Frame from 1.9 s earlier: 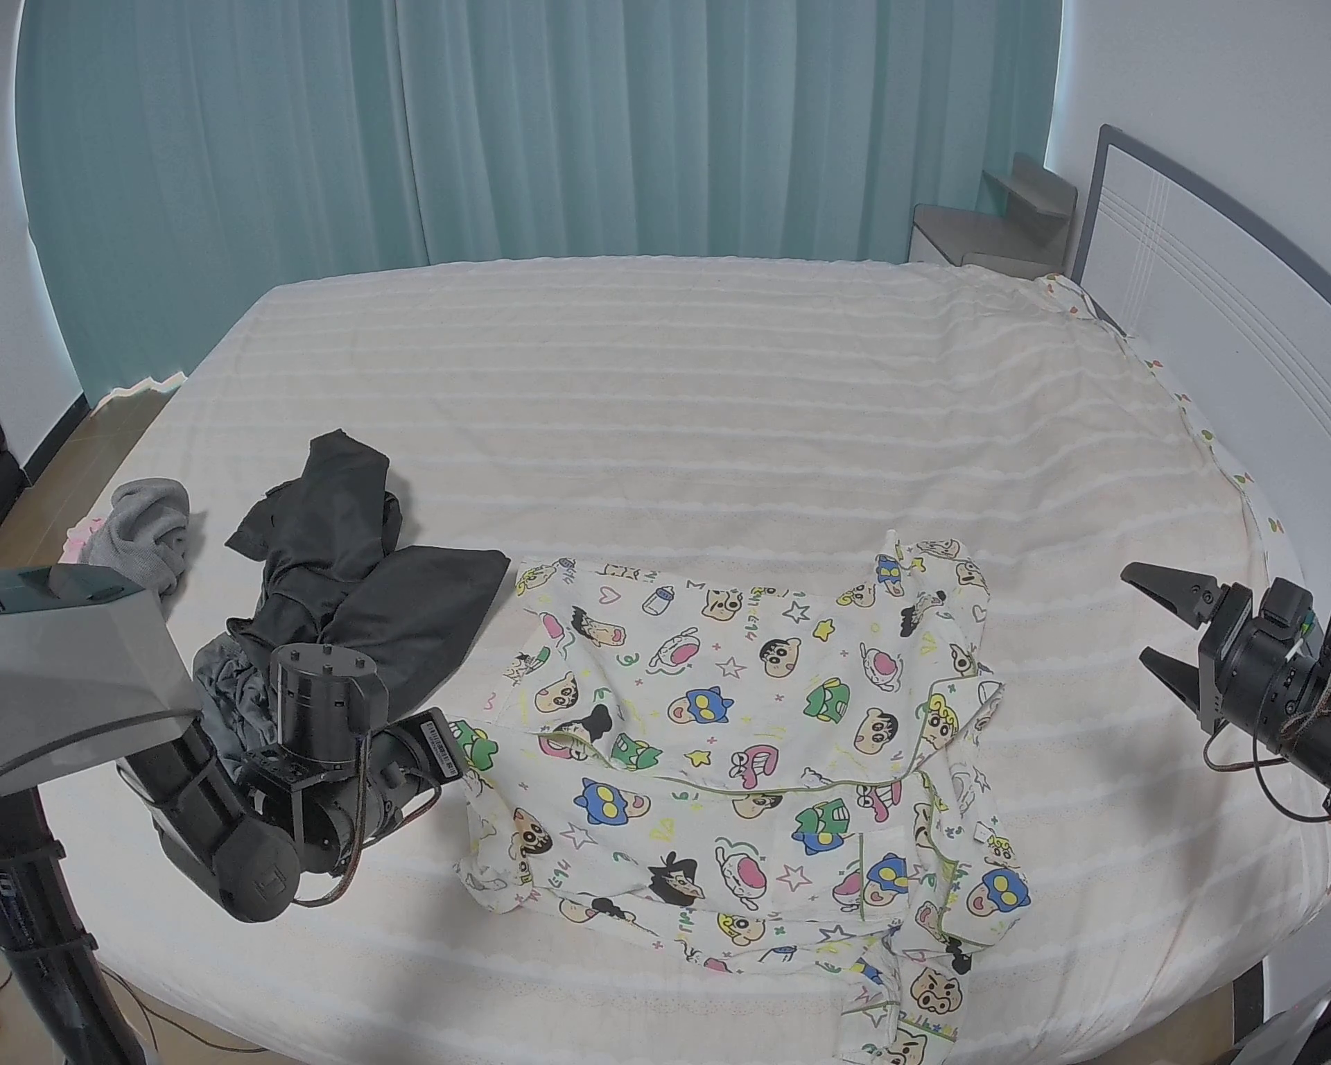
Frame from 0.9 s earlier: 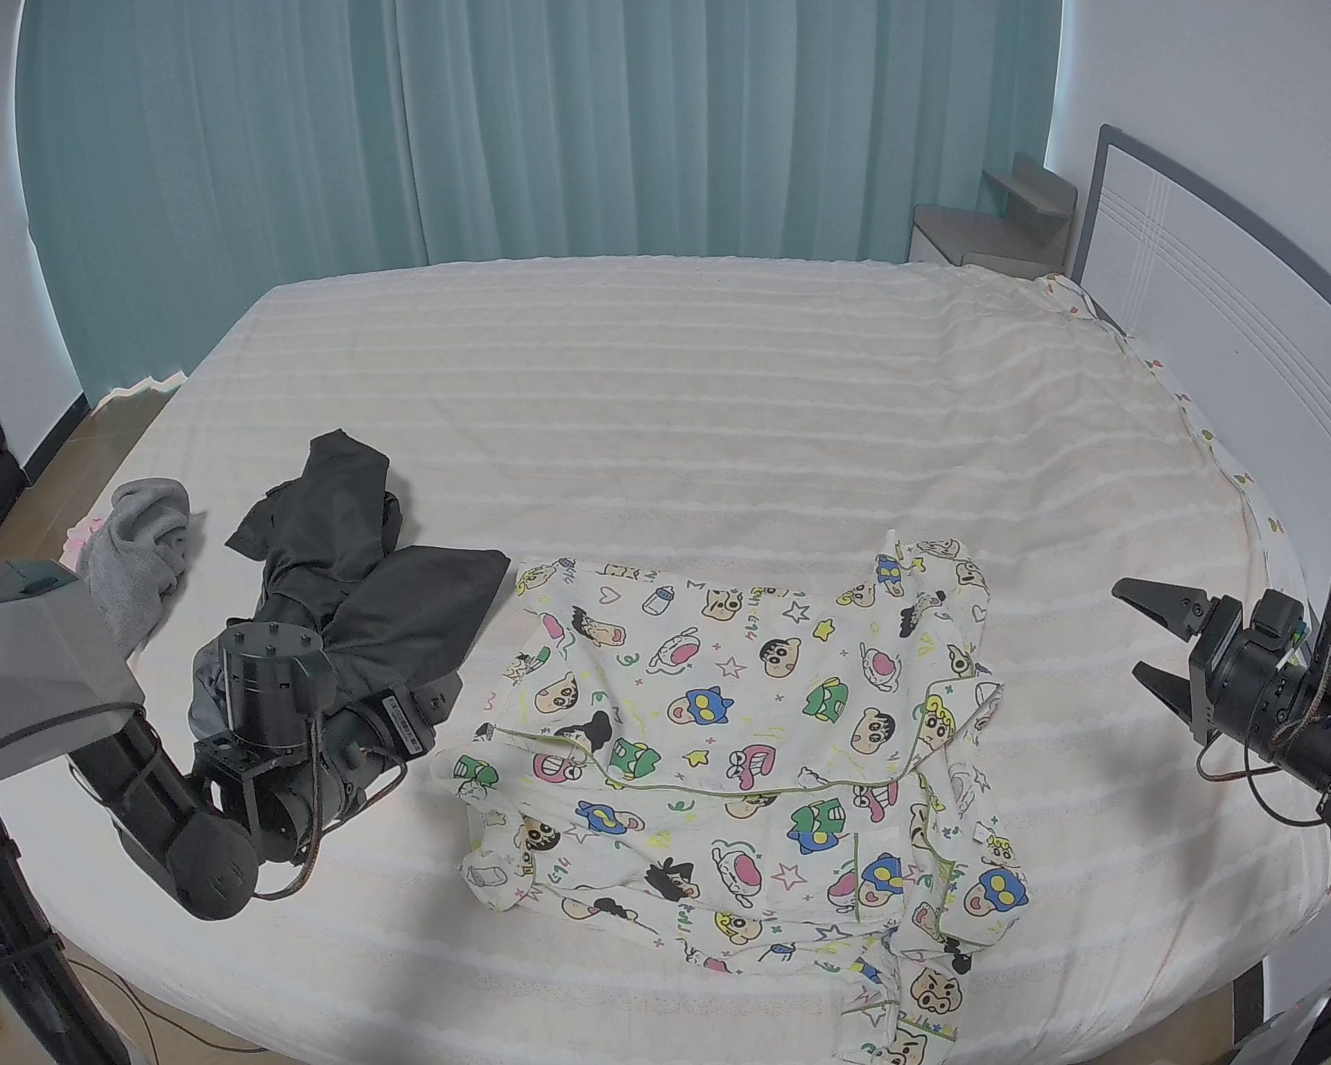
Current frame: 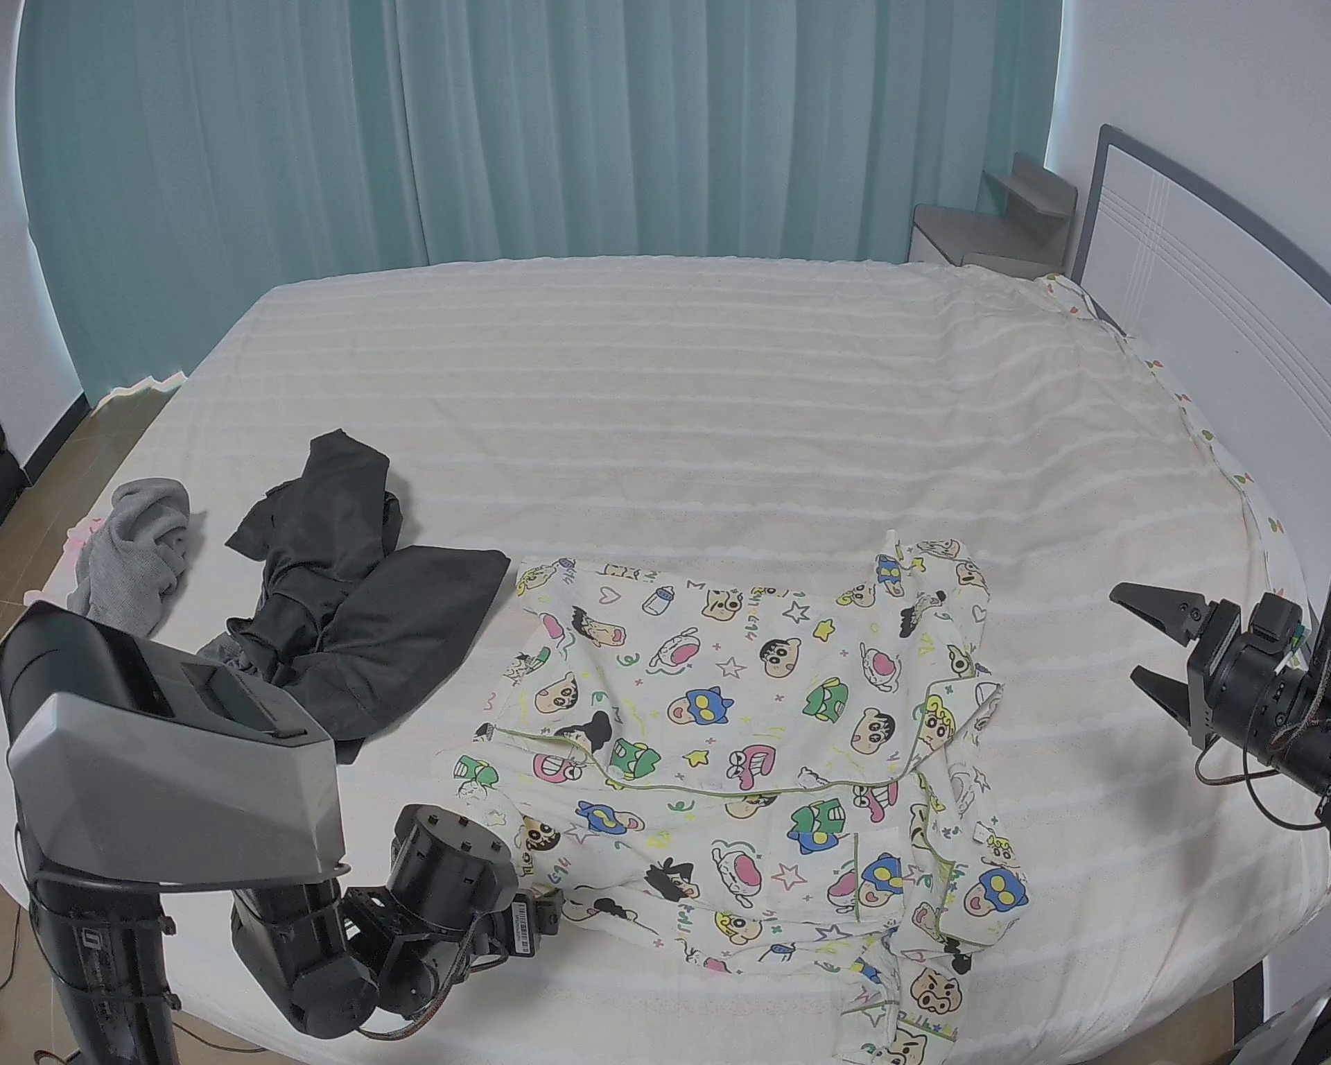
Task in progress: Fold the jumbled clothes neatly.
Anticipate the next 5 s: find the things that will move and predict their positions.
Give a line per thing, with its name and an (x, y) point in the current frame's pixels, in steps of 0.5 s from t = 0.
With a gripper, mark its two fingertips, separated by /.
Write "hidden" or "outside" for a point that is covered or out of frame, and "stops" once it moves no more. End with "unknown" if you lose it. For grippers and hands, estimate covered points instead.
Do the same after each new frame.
robot's left gripper: (447, 882)/(553, 889) (390, 851)/(496, 856) (292, 798)/(392, 811) (260, 797)/(360, 806) (315, 815)/(384, 771) (360, 841)/(404, 781) (364, 852)/(409, 792) stops
robot's right gripper: (1118, 582)/(1137, 660) (1116, 584)/(1135, 662) (1113, 588)/(1132, 665) (1101, 610)/(1125, 684) (1042, 628)/(1076, 693) (977, 689)/(1027, 729) (962, 713)/(1011, 749) (938, 739)/(989, 770) (968, 756)/(974, 760) (987, 739)/(989, 741) (1057, 683)/(1058, 685)

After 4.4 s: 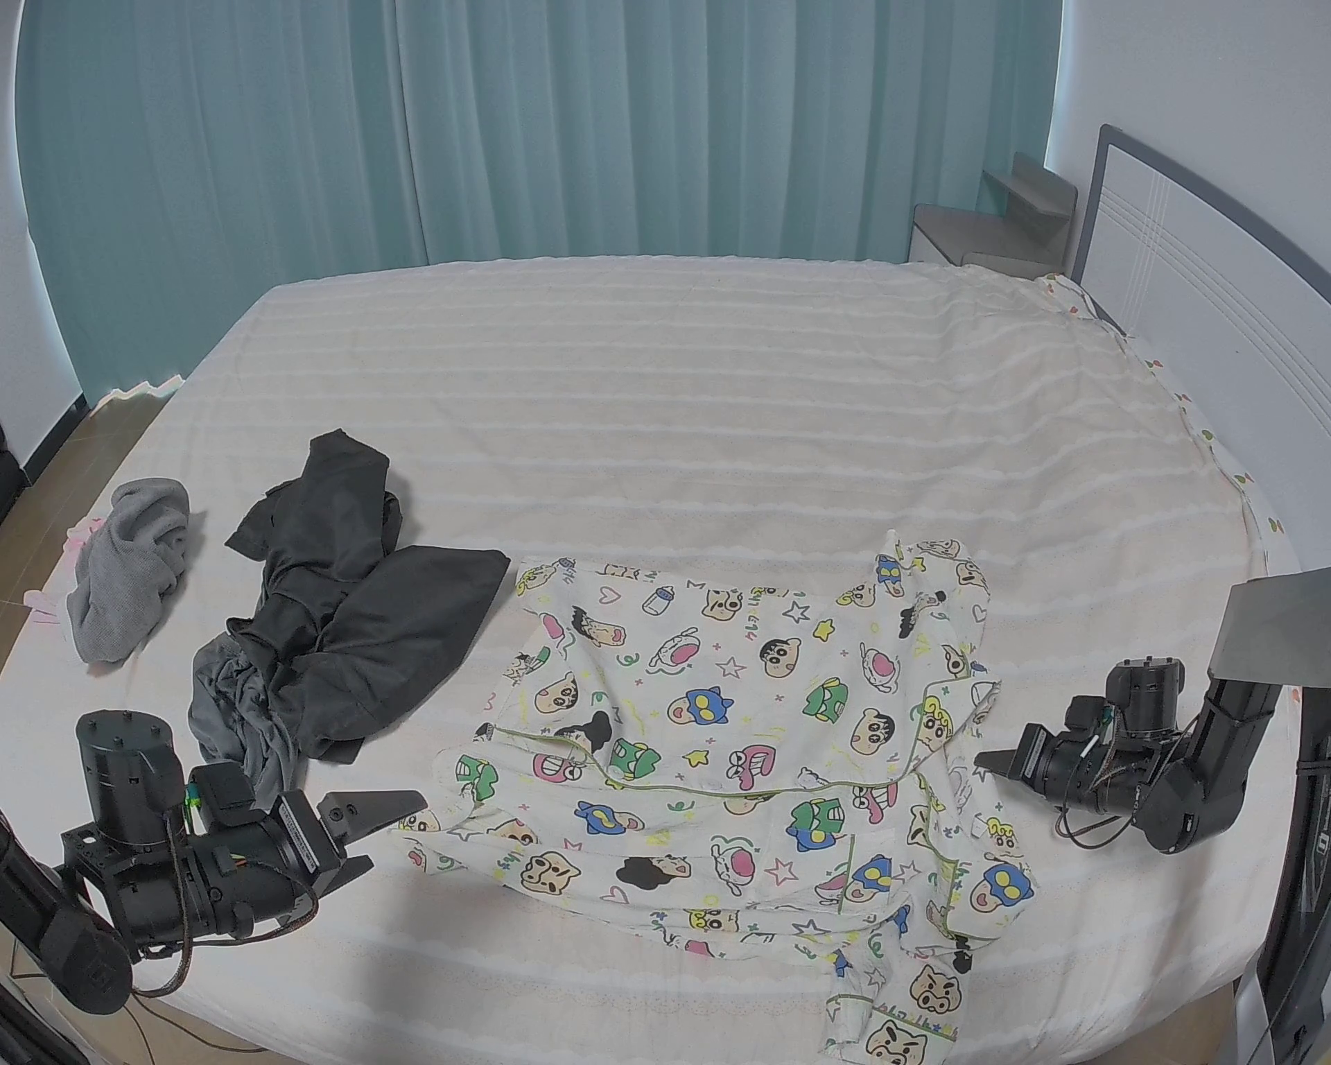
white cartoon-print pajama shirt: (747, 763) (756, 762) (768, 761) (786, 759) stops
robot's left gripper: (367, 858)/(413, 799) (367, 858)/(413, 799) (366, 857)/(413, 798) (366, 859)/(414, 799) (366, 862)/(416, 802) (371, 791)/(423, 724) (484, 716)/(553, 654) (511, 723)/(583, 673) (520, 699)/(589, 648) (548, 693)/(551, 690) (515, 675)/(518, 672)
robot's right gripper: (978, 749)/(980, 750) (1047, 691)/(1049, 693) (1092, 668)/(1093, 670) (1113, 663)/(1114, 665) (1127, 663)/(1129, 665) (1114, 632)/(1153, 676) (1097, 608)/(1140, 652) (1080, 604)/(1126, 645) (1076, 607)/(1123, 648) stops

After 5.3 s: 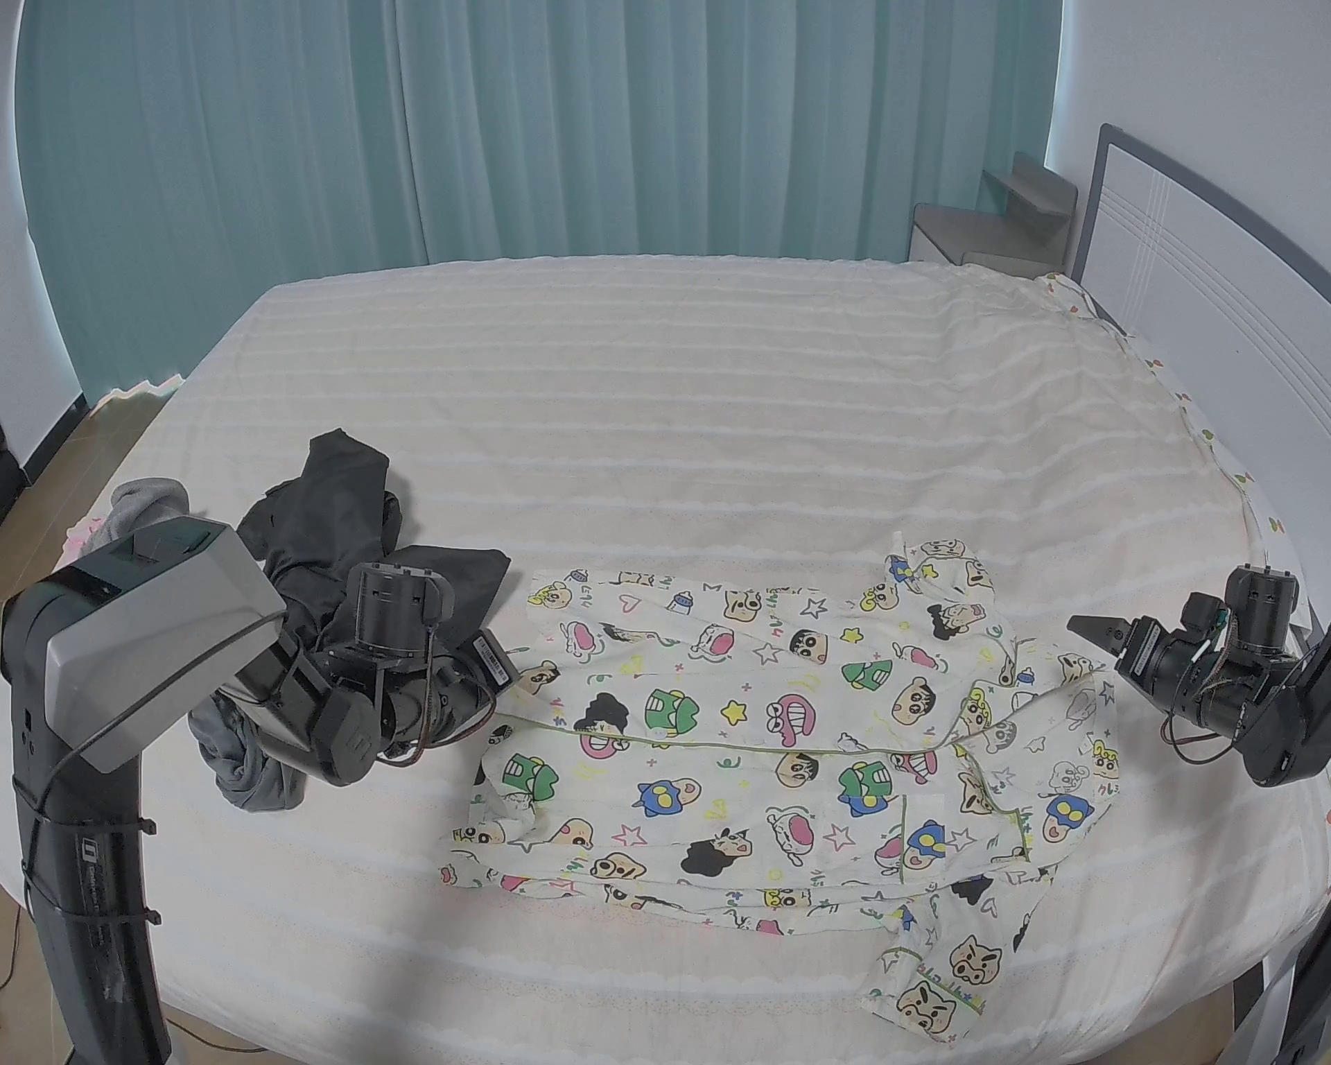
robot's left gripper: (496, 670)/(499, 667) (483, 686)/(486, 683) (453, 667)/(519, 608) (469, 604)/(541, 547) (490, 606)/(559, 548) (516, 617)/(585, 561) (551, 585)/(554, 582) (527, 534)/(530, 531) (513, 555)/(521, 547) (489, 592)/(553, 536) (524, 602)/(561, 569)

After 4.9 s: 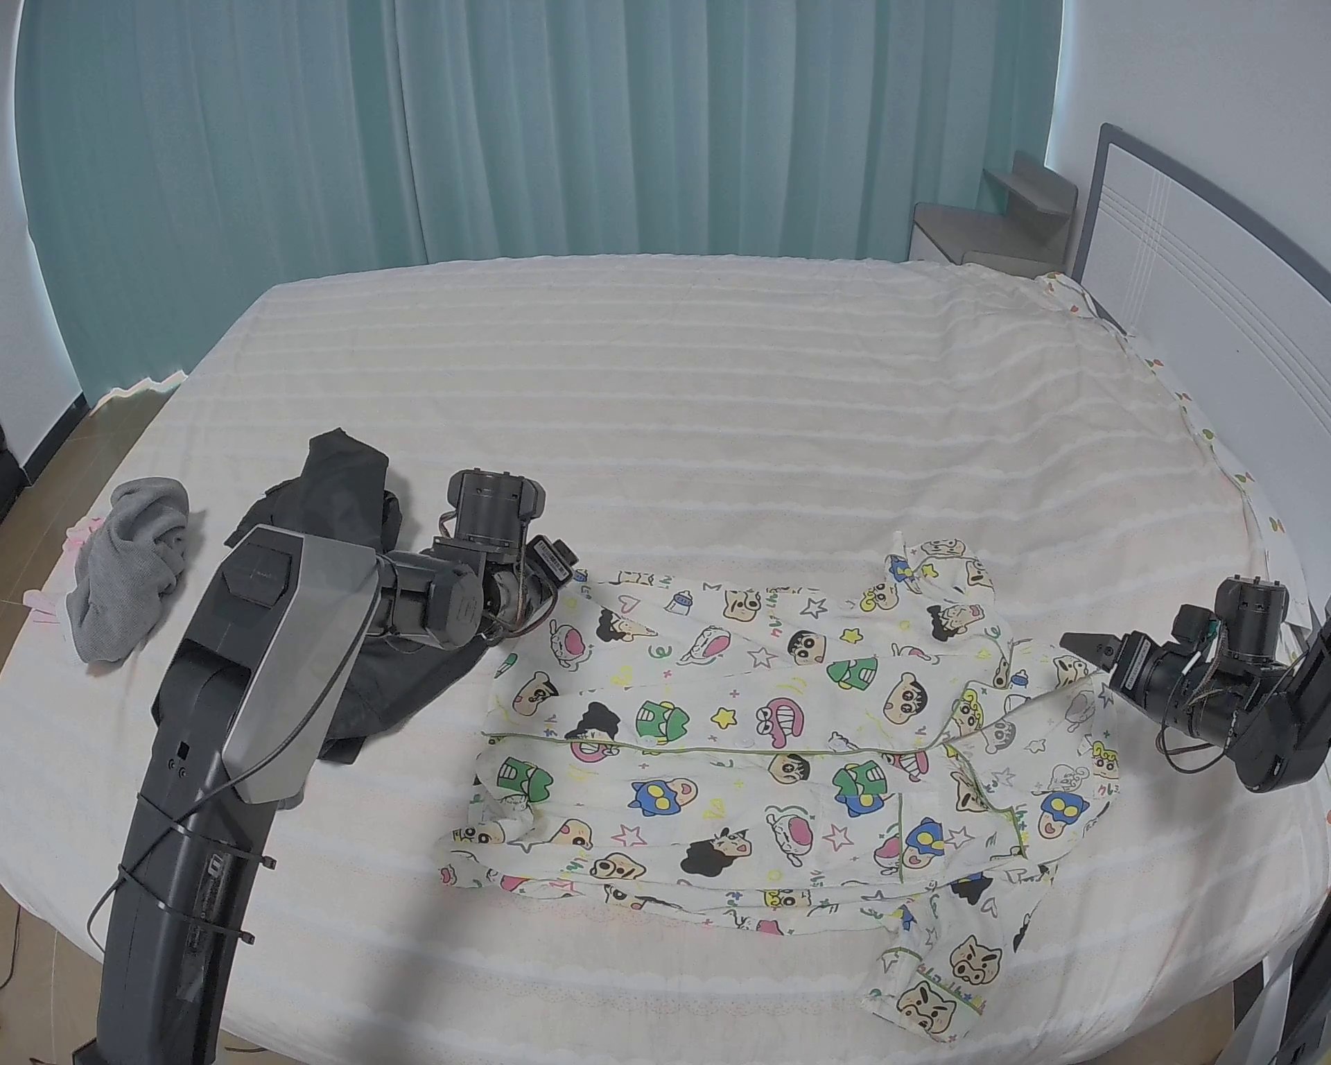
white cartoon-print pajama shirt: (788, 755) (788, 755) (785, 752) (784, 753) (784, 753) (784, 753) (781, 714) (778, 671) (776, 634) stops
robot's left gripper: (510, 607)/(566, 556) (540, 589)/(543, 586) (520, 569)/(523, 566) (510, 609)/(518, 603) (470, 535)/(536, 465) (452, 486)/(523, 408) (454, 675)/(536, 604) (430, 919)/(516, 874) (444, 927)/(522, 876) stops
robot's right gripper: (1065, 631)/(1115, 667) (1065, 632)/(1114, 668) (1065, 631)/(1114, 667) (1065, 629)/(1114, 664) (1065, 631)/(1114, 666) (1069, 629)/(1118, 664) (1063, 670)/(1116, 700) (1033, 789)/(1089, 804) (965, 818)/(1023, 832) (909, 827)/(971, 838) (898, 826)/(927, 830)

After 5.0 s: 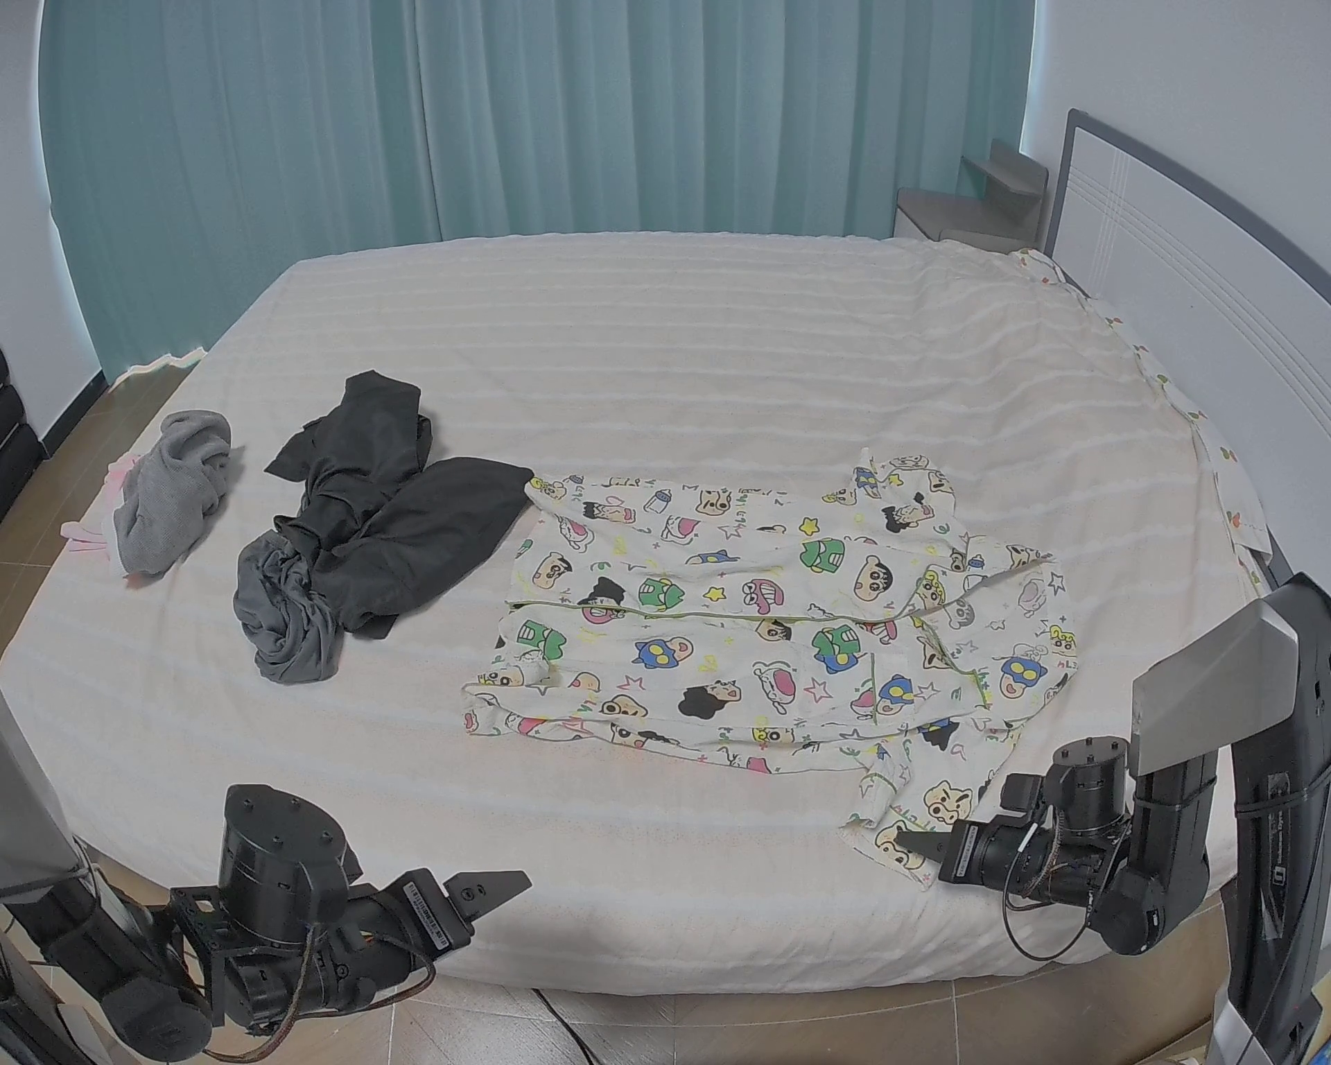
white cartoon-print pajama shirt: (776, 632) (777, 634) (780, 639) (783, 644) (786, 649) stops
robot's left gripper: (443, 931)/(521, 879) (439, 927)/(517, 874) (428, 916)/(502, 859) (426, 895)/(495, 834) (416, 883)/(482, 819) (406, 833)/(469, 770) (434, 762)/(508, 709) (479, 699)/(570, 670) (462, 693)/(555, 688) (422, 698)/(514, 698) (355, 705)/(446, 704)
robot's right gripper: (898, 826)/(927, 830) (942, 839)/(945, 839) (993, 842)/(996, 842) (1012, 850)/(1015, 851) (1044, 847)/(1047, 848) (1053, 869)/(1055, 870) (1062, 880)/(1065, 881) stops

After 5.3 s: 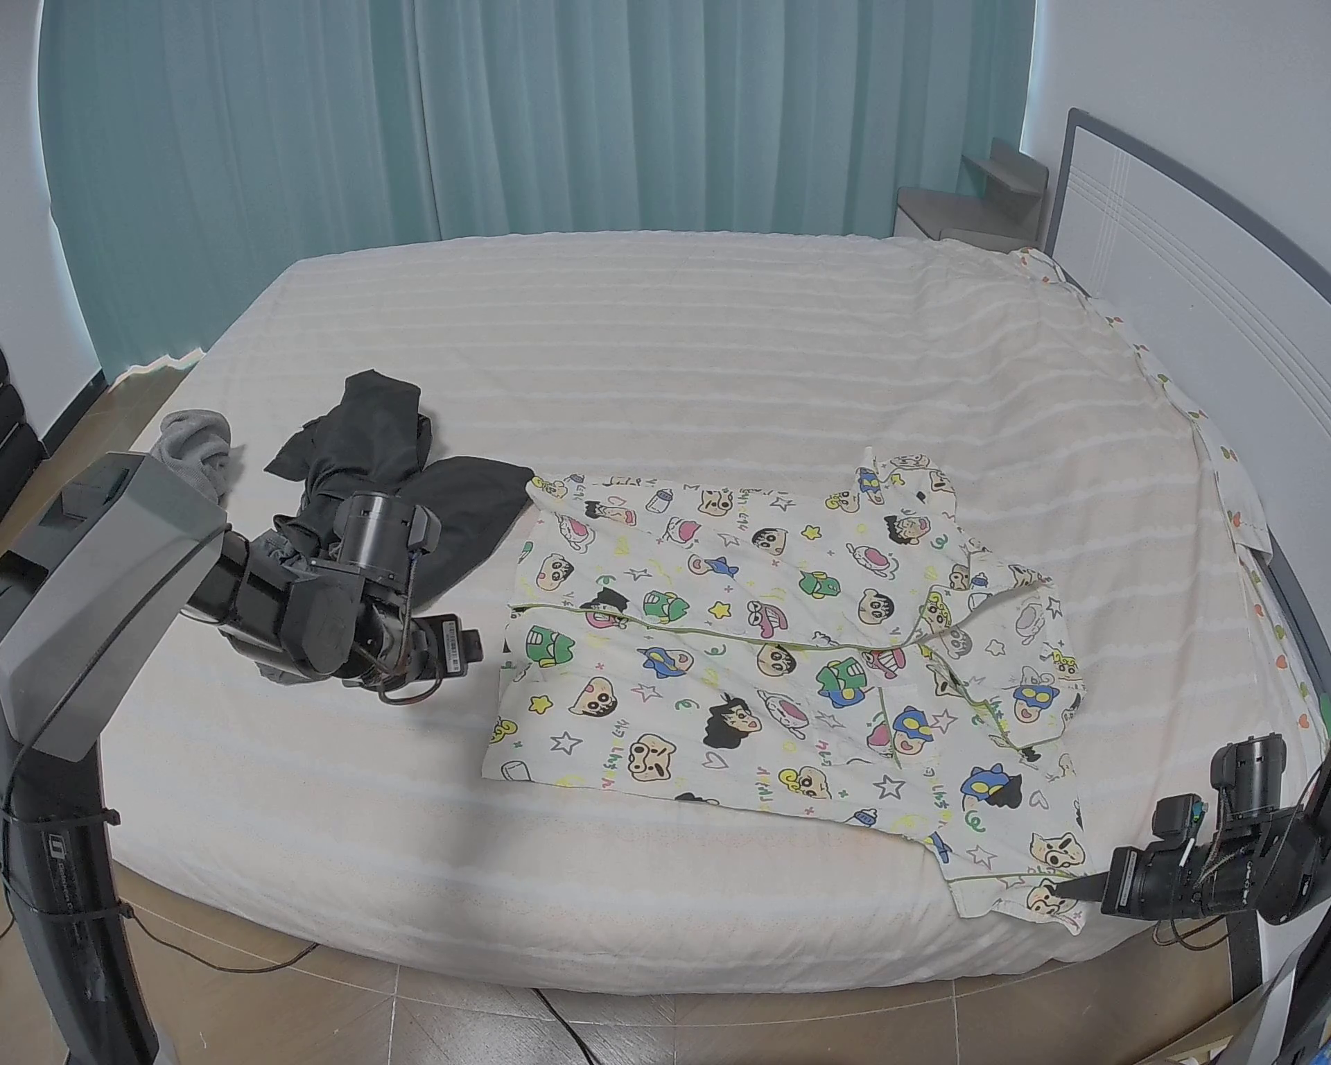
white cartoon-print pajama shirt: (792, 657) (792, 657) (788, 659) (790, 661) (790, 661) (790, 661) (790, 661) (789, 670) (787, 679) stops
robot's left gripper: (378, 660)/(471, 649) (445, 664)/(535, 650) (392, 678)/(479, 667) (378, 650)/(464, 627) (433, 749)/(521, 709) (465, 776)/(548, 734) (506, 768)/(549, 748) (512, 779)/(517, 776) (489, 823)/(494, 820) (483, 845)/(504, 834) (437, 847)/(524, 799)
robot's right gripper: (1060, 883)/(1063, 883) (1059, 884)/(1062, 884) (1059, 886)/(1061, 886) (1058, 887)/(1061, 888) (1057, 891)/(1060, 891) (1056, 892)/(1059, 892) (1055, 895)/(1058, 895) (1054, 895)/(1057, 896) (1052, 916)/(1055, 916) (1049, 923)/(1052, 923) (1033, 896)/(1088, 905)

